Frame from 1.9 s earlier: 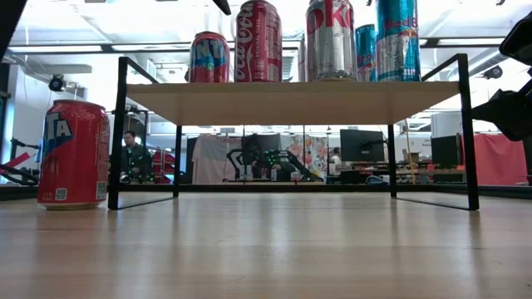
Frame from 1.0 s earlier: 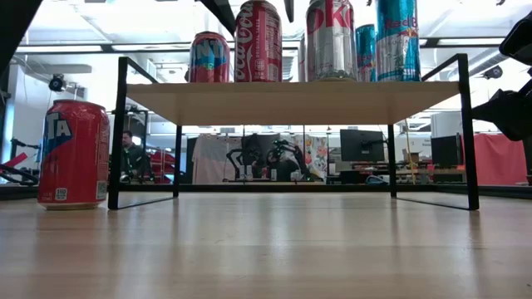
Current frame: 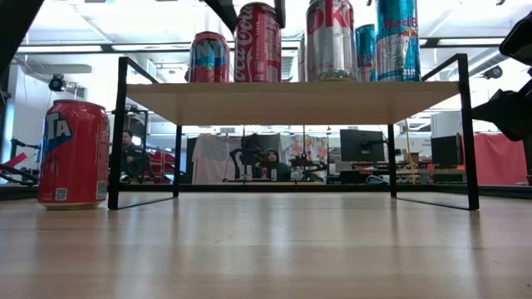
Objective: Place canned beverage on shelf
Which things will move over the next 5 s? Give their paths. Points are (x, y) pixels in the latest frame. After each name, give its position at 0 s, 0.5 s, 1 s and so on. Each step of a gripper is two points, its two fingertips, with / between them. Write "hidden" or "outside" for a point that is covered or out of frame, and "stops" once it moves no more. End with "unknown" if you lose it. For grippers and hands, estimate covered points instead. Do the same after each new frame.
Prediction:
red Coca-Cola can: (258, 47) (261, 54) (264, 60) (266, 62) (269, 63) (268, 63) stops
robot's left gripper: (244, 39)/(281, 28) (246, 45)/(281, 36) (250, 50)/(284, 42) (251, 54)/(284, 46) (256, 54)/(289, 45) (254, 53)/(287, 46) (251, 54)/(284, 47) (250, 54)/(287, 45) (243, 52)/(284, 42) (236, 44)/(280, 25) (223, 29)/(276, 1)

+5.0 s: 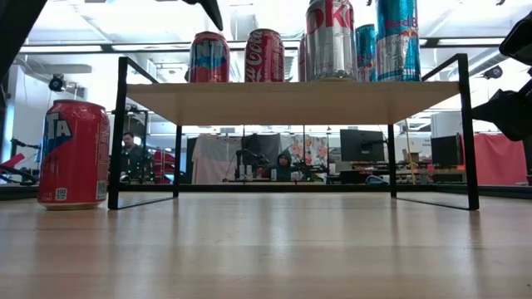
robot's left gripper: (223, 29)/(276, 1) (144, 25)/(198, 5) outside (19, 37)/(68, 32) (37, 74)/(80, 68) (52, 94)/(88, 85) (57, 101)/(100, 94) (47, 103)/(91, 96) (57, 108)/(100, 103) (61, 124)/(103, 124) (71, 137)/(106, 135)

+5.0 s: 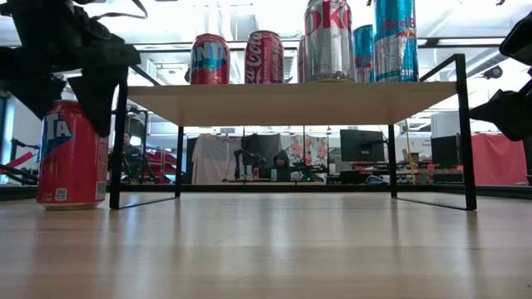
red Fanta can: (73, 155) (61, 154) (17, 151) (10, 149) (2, 149) (2, 149) (2, 149) (3, 149) (5, 149) (7, 150) (10, 150)
robot's left gripper: (71, 137)/(106, 135) (52, 137)/(93, 137) (2, 131)/(62, 135) outside/(58, 134) outside/(51, 133) outside/(42, 131) outside/(43, 135) outside/(38, 136) outside/(46, 137) outside/(52, 132) outside/(37, 125)

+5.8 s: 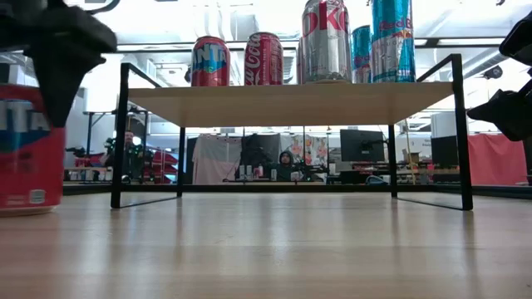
red Fanta can: (16, 150) (38, 150) (41, 150) (44, 151) (45, 151) (49, 151) (64, 152) (68, 153) (71, 153) (76, 154) (79, 154)
robot's left gripper: outside/(57, 128) outside/(72, 114) outside/(74, 110) outside/(79, 133) outside/(77, 133) (9, 143)/(76, 134) (35, 150)/(51, 148) (31, 134)/(55, 131) (32, 131)/(88, 124) (50, 139)/(118, 132) (53, 144)/(120, 140)

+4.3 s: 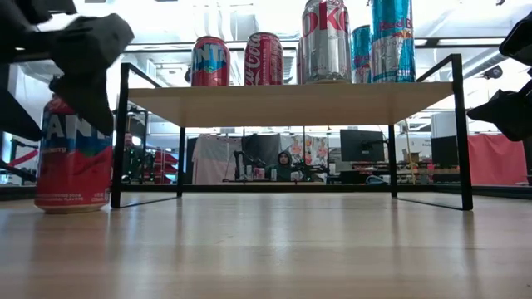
red Fanta can: (75, 154) (78, 154) (80, 154) (80, 154) (80, 154) (85, 155) (90, 155) (95, 155) (96, 155) (96, 155) (88, 156)
wooden shelf with black frame: (290, 120) (290, 120) (291, 120) (291, 120) (291, 120) (295, 120) (298, 121) stops
robot's left gripper: (45, 136)/(110, 130) (52, 142)/(120, 137) (54, 145)/(120, 141) (42, 149)/(112, 147) (53, 149)/(120, 145) (65, 155)/(109, 152) (55, 158)/(94, 155) (54, 140)/(118, 131) (70, 142)/(134, 135) (60, 145)/(126, 142) (29, 157)/(103, 154)

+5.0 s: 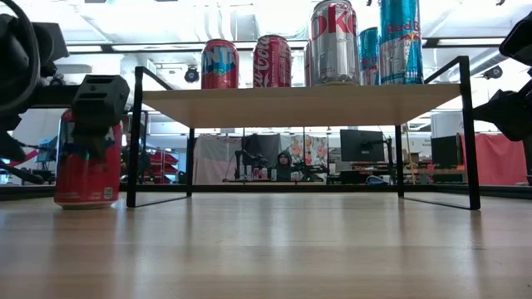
red Fanta can: (88, 156) (87, 156) (86, 156) (85, 156) (81, 152) (64, 133) (67, 67) (104, 13) (171, 0) (193, 15) (199, 38)
robot's left gripper: (29, 157)/(103, 154) (43, 154)/(113, 150) (52, 155)/(117, 148) (63, 158)/(124, 149) (73, 157)/(116, 151) (50, 143)/(103, 137) (52, 75)/(112, 62) (95, 32)/(145, 8) (160, 2)/outside (186, 12)/outside (189, 43)/(223, 31)

